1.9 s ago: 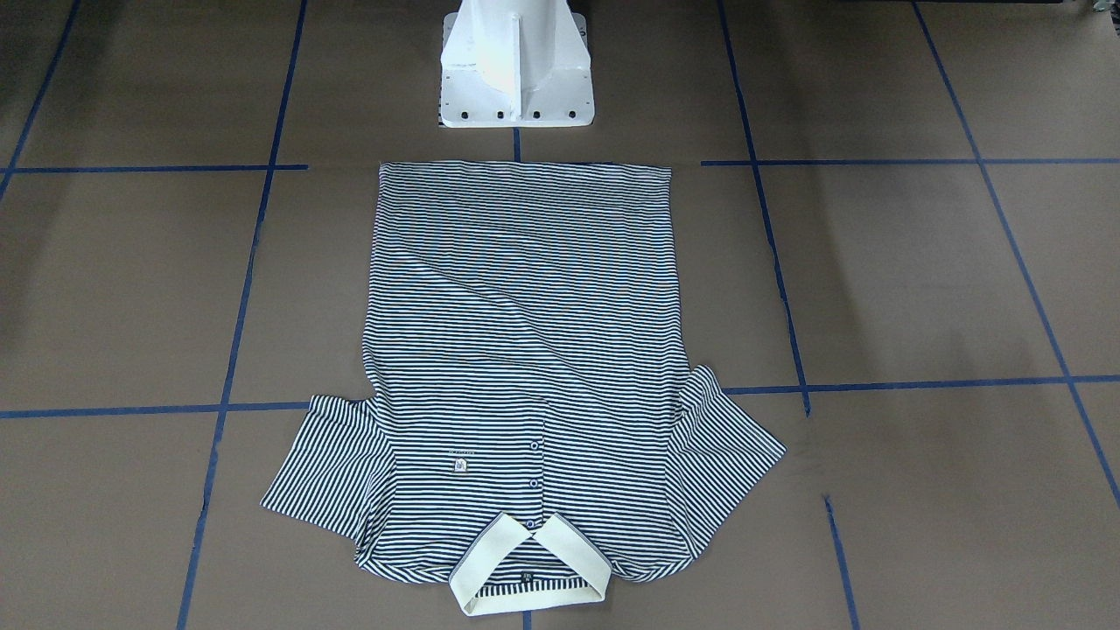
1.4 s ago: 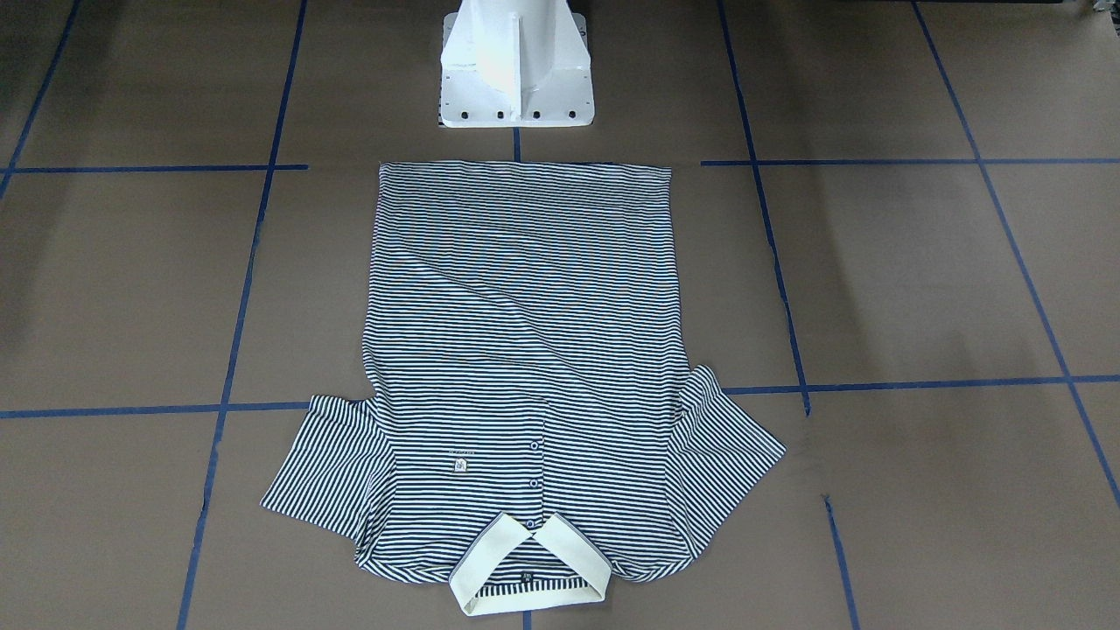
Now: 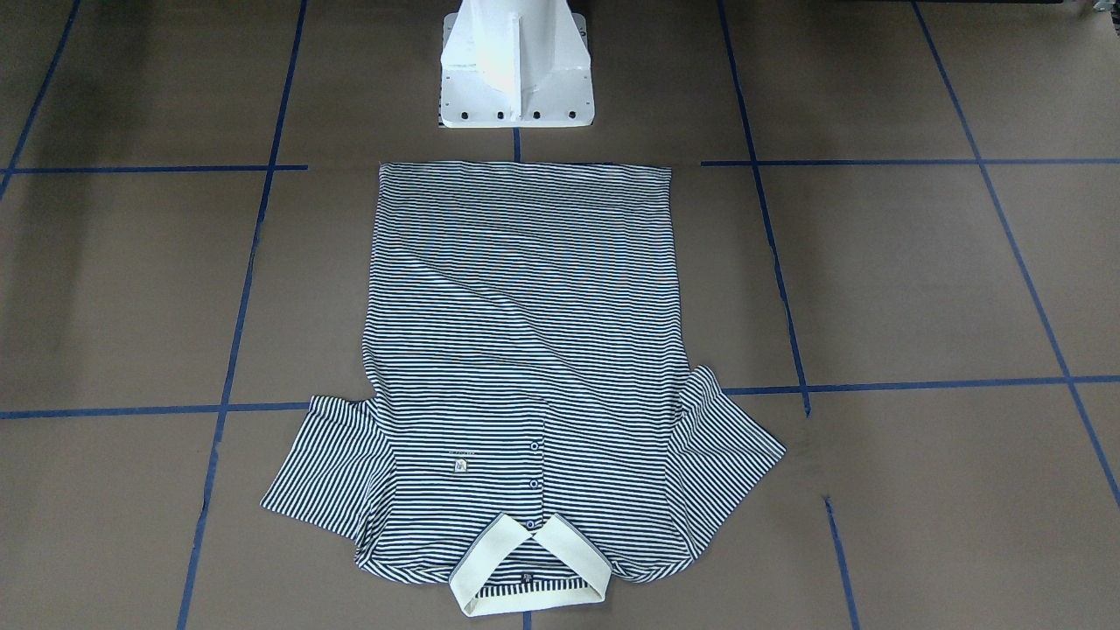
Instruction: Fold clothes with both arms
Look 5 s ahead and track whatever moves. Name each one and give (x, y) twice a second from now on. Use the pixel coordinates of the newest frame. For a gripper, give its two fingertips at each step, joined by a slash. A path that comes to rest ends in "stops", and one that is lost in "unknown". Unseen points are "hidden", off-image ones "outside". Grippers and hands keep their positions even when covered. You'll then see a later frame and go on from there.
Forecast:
robot's left gripper: outside outside/(1095, 328) outside/(1076, 330) stops
robot's right gripper: outside outside (225, 461)/(154, 472) (291, 496)/(244, 503) (286, 502)/(249, 506) (285, 503)/(248, 507) (279, 504)/(257, 507) (280, 504)/(258, 506) (278, 503)/(262, 504) (270, 504)/(270, 504) (250, 492)/(250, 492)

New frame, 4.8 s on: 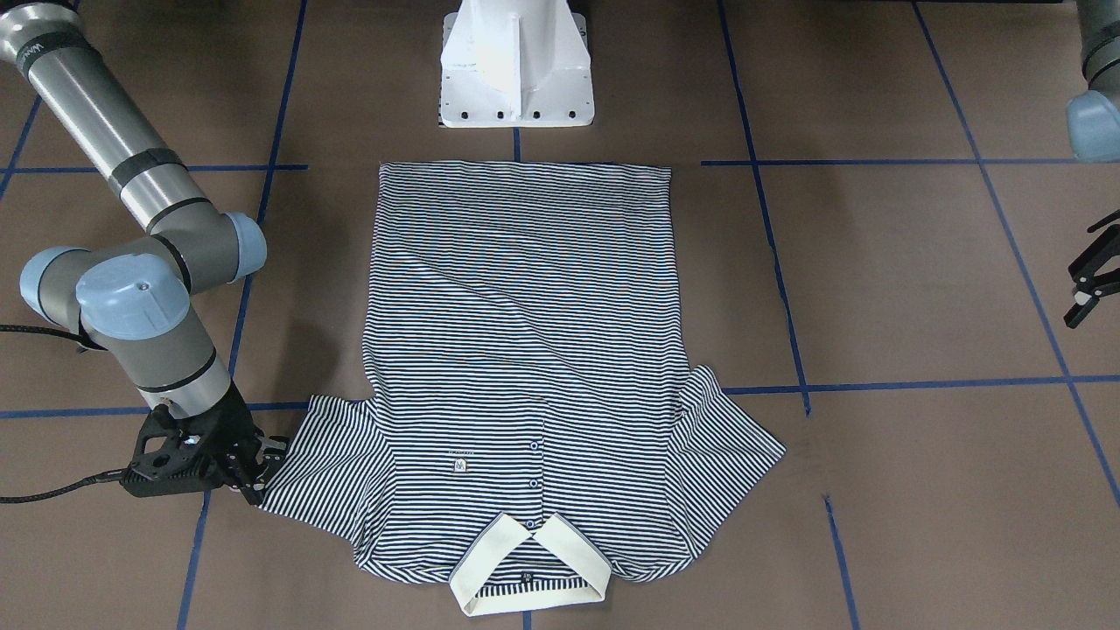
robot's left gripper: outside/(1072, 327) outside/(1072, 327) outside/(1072, 328) outside/(1072, 329) outside/(1072, 329) outside/(1072, 329) outside/(1048, 332) (1031, 399)/(955, 364) (900, 414)/(833, 394) (813, 435)/(771, 436) (797, 450)/(758, 451)
robot's right gripper: (260, 501)/(260, 501) (244, 478)/(243, 478) (277, 457)/(277, 457) (378, 433)/(377, 433) (465, 447)/(465, 447) (476, 450)/(474, 449) (504, 459)/(442, 452) (370, 466)/(282, 476) (190, 430)/(96, 459) (172, 423)/(78, 453) (166, 419)/(72, 448)

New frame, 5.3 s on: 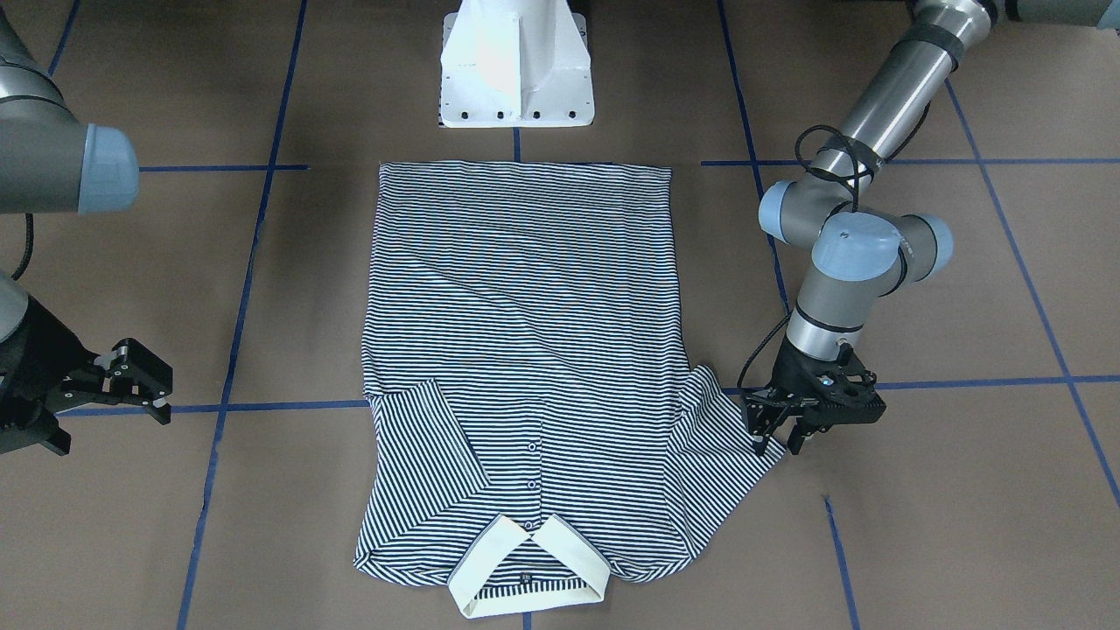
robot's left gripper: (791, 451)/(758, 452) (772, 452)/(769, 452) (745, 451)/(745, 451) (671, 455)/(670, 455) (599, 451)/(598, 451) (591, 427)/(546, 430) (616, 352)/(546, 346) (626, 248)/(565, 235) (665, 190)/(611, 184) (679, 183)/(639, 181) (675, 186)/(646, 185)
robot's right gripper: (165, 419)/(71, 447) (164, 419)/(71, 447) (164, 419)/(71, 447) (164, 419)/(71, 447) (167, 419)/(74, 447) (190, 407)/(99, 433) (337, 306)/(264, 320) (425, 200)/(365, 205) (414, 175)/(357, 179) stops

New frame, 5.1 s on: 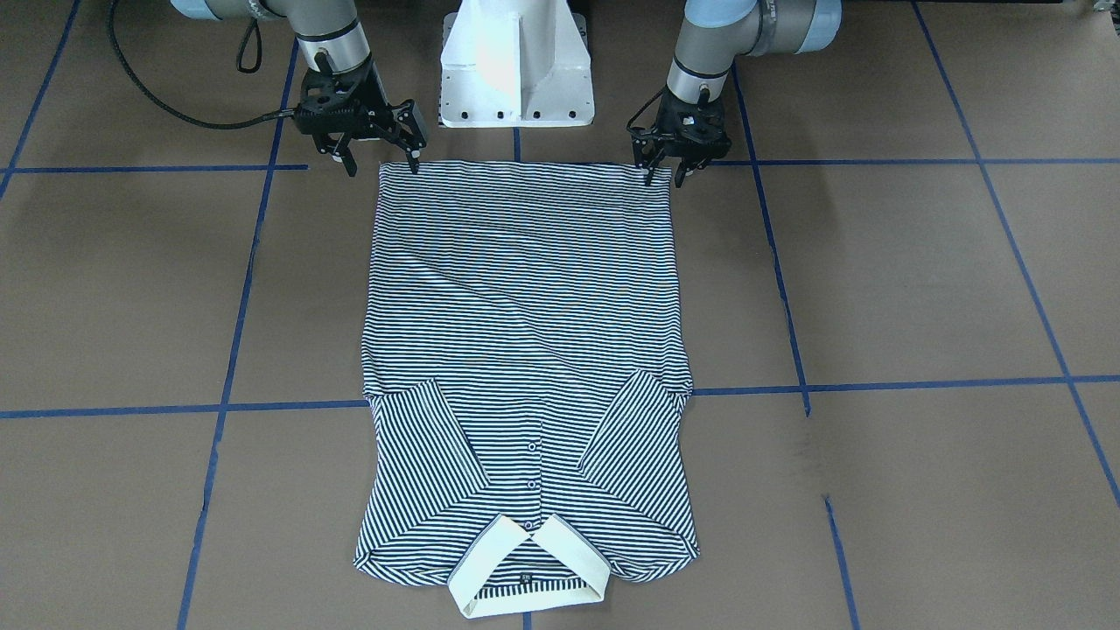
robot's left gripper: (675, 186)/(646, 185) (673, 183)/(644, 182) (671, 182)/(645, 180) (675, 182)/(648, 180) (678, 180)/(651, 179) (675, 177)/(649, 176) (666, 175)/(652, 174) (658, 172)/(657, 172) (653, 169)/(651, 169) stops

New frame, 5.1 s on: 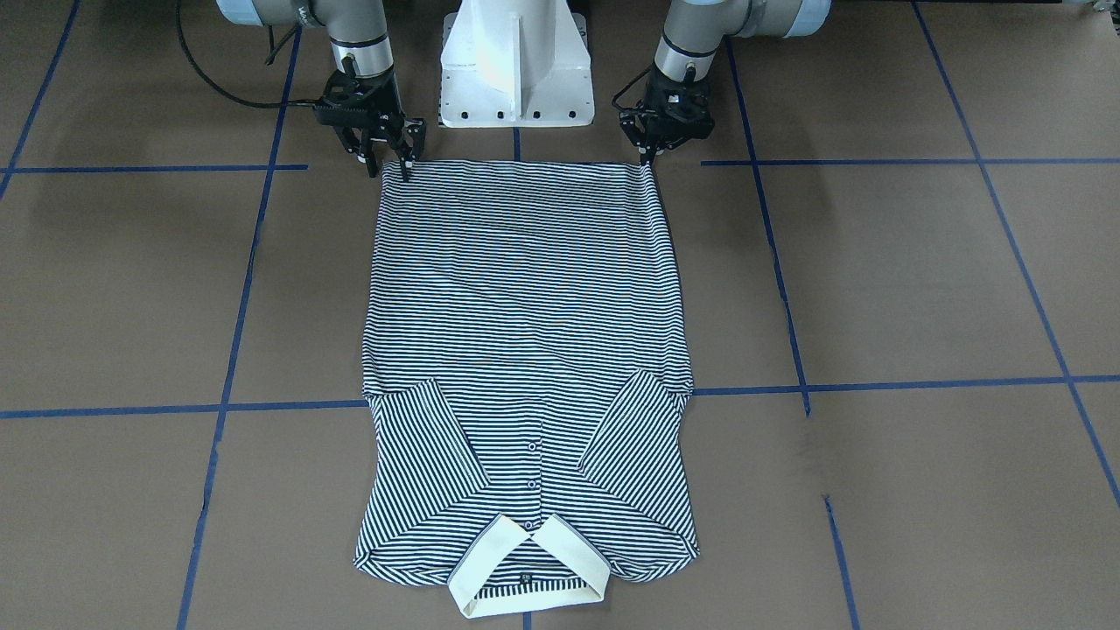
striped polo shirt: (527, 383) (527, 383) (527, 383) (520, 339) (510, 271) (511, 285) (514, 354) (515, 362) stops
robot's left gripper: (645, 165)/(643, 165) (645, 165)/(643, 165) (644, 165)/(643, 165) (643, 142)/(642, 142) (652, 36)/(651, 35) (662, 100)/(661, 100) (689, 237)/(688, 237) (694, 349)/(693, 349) (702, 419)/(700, 419) (705, 430)/(703, 430) (703, 429)/(694, 429)
robot's right gripper: (407, 181)/(376, 178) (406, 182)/(377, 178) (393, 180)/(391, 179) (379, 145)/(379, 145) (340, 50)/(338, 50) (347, 88)/(346, 88) (331, 226)/(330, 225) (352, 369)/(351, 369) (355, 437)/(354, 437) (349, 443)/(348, 442) (357, 446)/(337, 442)

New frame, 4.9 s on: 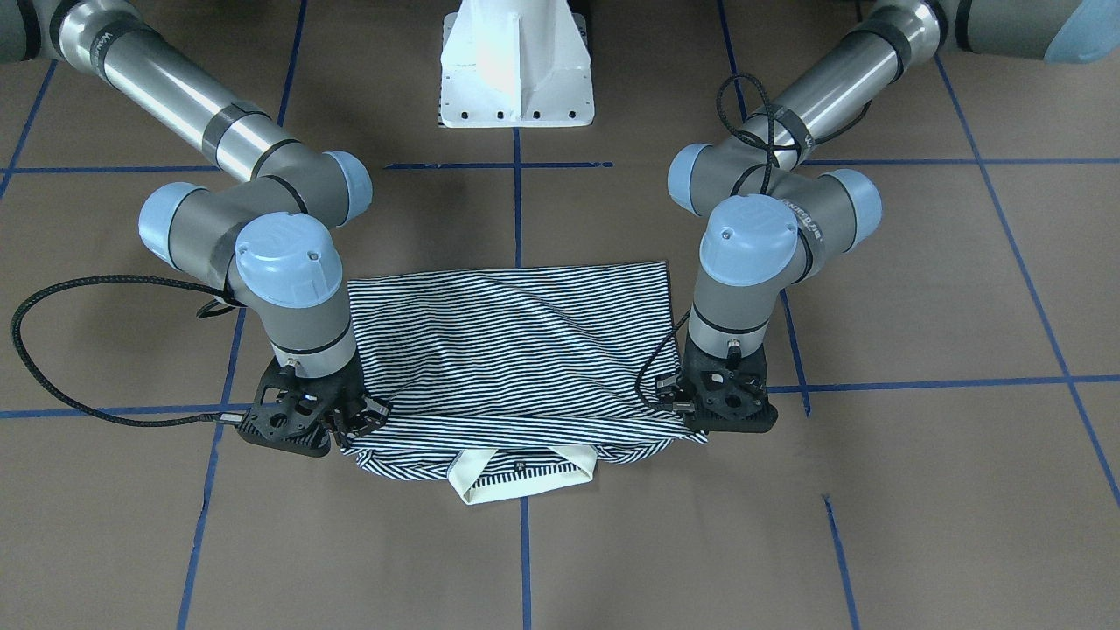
striped polo shirt: (516, 371) (516, 371) (516, 371) (516, 371) (516, 371) (516, 371) (516, 371) (537, 380) (586, 401) (629, 421) (655, 442)
robot's left gripper: (702, 429)/(697, 429) (731, 414)/(680, 406) (758, 346)/(692, 333) (701, 297)/(664, 293) (674, 285)/(651, 283) (666, 277)/(643, 275) (657, 272)/(644, 270) (674, 281)/(673, 281) (765, 358)/(764, 358) (822, 478)/(821, 478) (862, 526)/(849, 524)
robot's right gripper: (350, 444)/(343, 443) (359, 450)/(294, 447) (328, 434)/(252, 441) stops

